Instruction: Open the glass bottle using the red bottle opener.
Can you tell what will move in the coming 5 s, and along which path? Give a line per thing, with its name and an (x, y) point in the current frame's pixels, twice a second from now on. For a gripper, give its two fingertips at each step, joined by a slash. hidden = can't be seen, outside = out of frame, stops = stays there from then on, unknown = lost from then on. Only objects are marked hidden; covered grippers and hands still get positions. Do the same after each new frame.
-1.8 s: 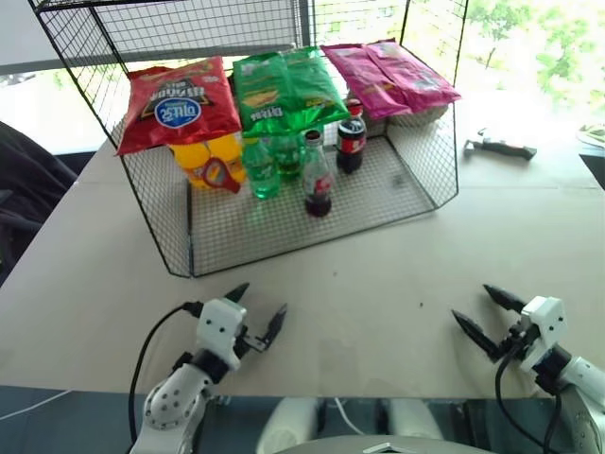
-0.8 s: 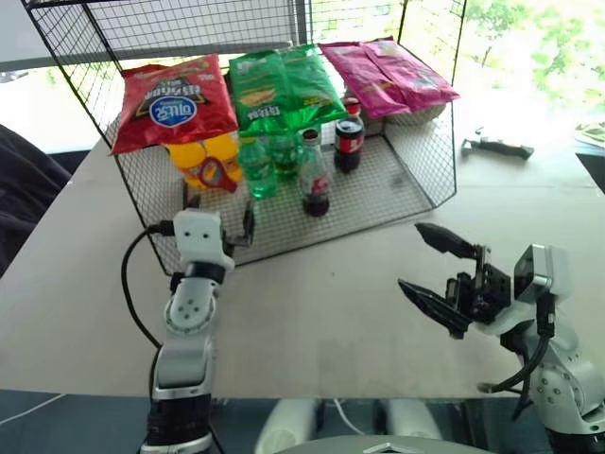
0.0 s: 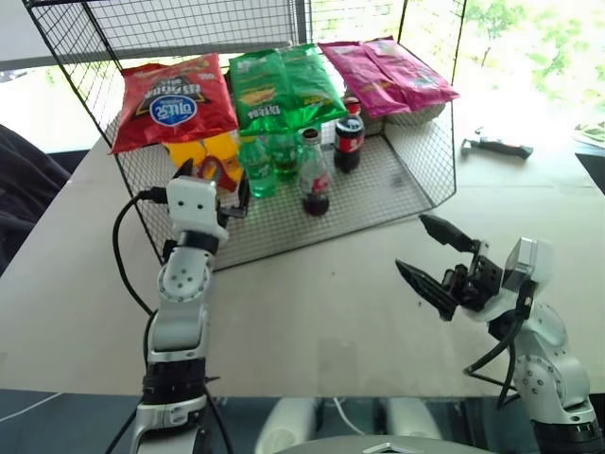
red bottle opener: (216, 174) (214, 174) (233, 167) (224, 166) (269, 185) (313, 213) (344, 242) (352, 247) (380, 227) (439, 183) (434, 176)
left gripper: (191, 158)/(245, 170) (207, 170)/(216, 169) (225, 167)/(233, 167) (215, 166)/(221, 166) (259, 184)/(265, 186) (303, 210)/(309, 212) (336, 234)/(340, 237) (345, 237)/(349, 239) (327, 224)/(341, 233) (283, 195)/(317, 215) (289, 191)/(323, 203)
right gripper: (395, 260)/(419, 216) (399, 254)/(423, 212) (400, 251)/(426, 211) (400, 248)/(428, 211) (392, 241)/(421, 210) (374, 251)/(395, 222) (352, 278)/(358, 254) (350, 283)/(353, 271) (376, 256)/(379, 250) (425, 207)/(432, 204) (421, 199)/(430, 196)

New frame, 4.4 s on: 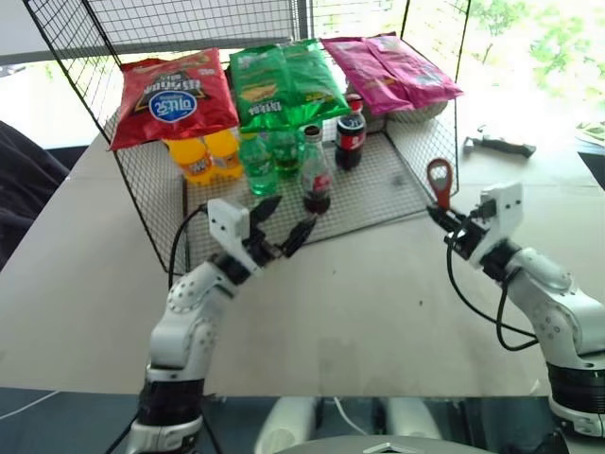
red bottle opener: (441, 184) (435, 178) (430, 171) (435, 162) (471, 145) (468, 145) (466, 145) (457, 144) (410, 166) (351, 202) (346, 203)
glass cola bottle: (316, 177) (314, 178) (313, 180) (317, 190) (337, 230) (338, 236) stops
metal bottle cap: (311, 131) (309, 134) (307, 137) (313, 149) (340, 193) (338, 198) (341, 198) (340, 198) (338, 197) (336, 198) (334, 200)
left gripper: (282, 196)/(316, 218) (288, 192)/(322, 205) (295, 188)/(328, 193) (305, 191)/(339, 194) (327, 217)/(366, 241) (330, 194)/(372, 225) (336, 184)/(371, 217) (337, 193)/(369, 219) (332, 199)/(362, 214) (329, 200)/(359, 215) (327, 201)/(358, 215)
right gripper: (426, 208)/(432, 205) (422, 201)/(430, 197) (418, 193)/(429, 190) (422, 183)/(435, 180) (453, 167)/(467, 166) (449, 166)/(463, 166) (447, 166)/(461, 165) (441, 164)/(455, 163) (406, 175)/(415, 170) (360, 195)/(363, 187) (354, 196)/(355, 188)

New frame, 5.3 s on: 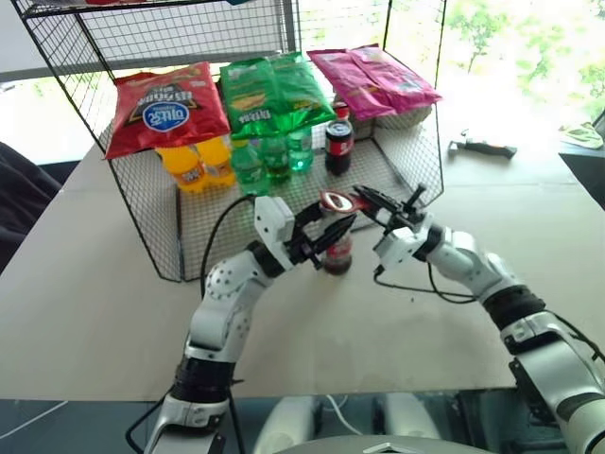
red bottle opener: (344, 202) (347, 198) (349, 197) (349, 196) (350, 195) (355, 184) (370, 159) (376, 165) (388, 179) (405, 216) (408, 242)
metal bottle cap: (334, 200) (337, 198) (338, 197) (339, 196) (340, 196) (350, 182) (418, 155) (564, 241) hidden (527, 253) (530, 251)
left gripper: (326, 201)/(356, 215) (328, 200)/(358, 212) (330, 199)/(360, 212) (330, 198)/(361, 212) (331, 198)/(362, 211) (333, 198)/(363, 211) (334, 199)/(364, 213) (333, 201)/(365, 219) (332, 209)/(369, 239) (328, 219)/(360, 254) (295, 238)/(330, 271)
right gripper: (351, 193)/(354, 185) (355, 184)/(356, 176) (355, 181)/(357, 174) (356, 180)/(358, 172) (357, 178)/(358, 170) (363, 160)/(366, 152) (380, 141)/(384, 133) (384, 163)/(386, 154) (390, 189)/(394, 182) (398, 234)/(413, 227) (407, 263)/(436, 247)

